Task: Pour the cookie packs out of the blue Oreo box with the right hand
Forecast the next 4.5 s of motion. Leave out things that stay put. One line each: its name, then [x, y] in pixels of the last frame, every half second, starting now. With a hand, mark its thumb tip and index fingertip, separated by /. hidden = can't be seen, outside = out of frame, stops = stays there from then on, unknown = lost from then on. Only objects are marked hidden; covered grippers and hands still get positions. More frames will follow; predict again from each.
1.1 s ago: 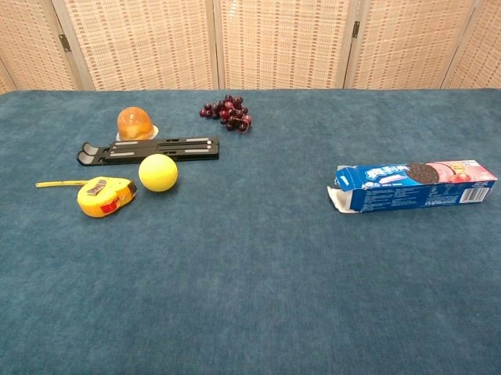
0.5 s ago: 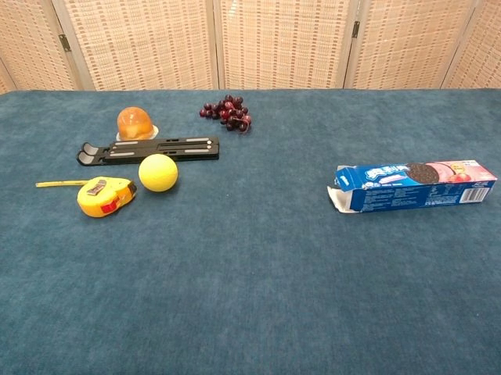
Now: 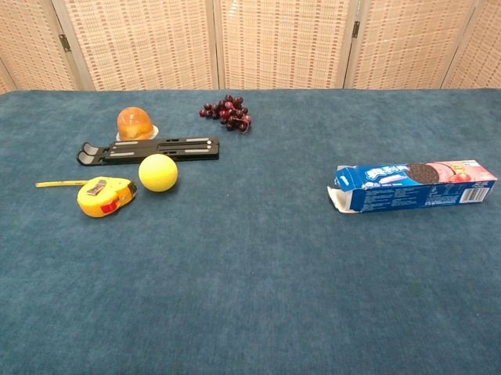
blue Oreo box: [416, 186] [416, 186] [416, 186] [412, 184] [424, 152] [446, 91] [457, 68] [457, 71] [454, 140] [467, 185]
blue cookie pack: hidden hidden hidden hidden hidden [408, 118] [398, 125] [382, 136] stops
right robot hand: outside [491, 189]/[476, 149] [474, 200]/[450, 162] [461, 193]/[451, 164] [474, 154]/[464, 124] outside outside outside outside outside

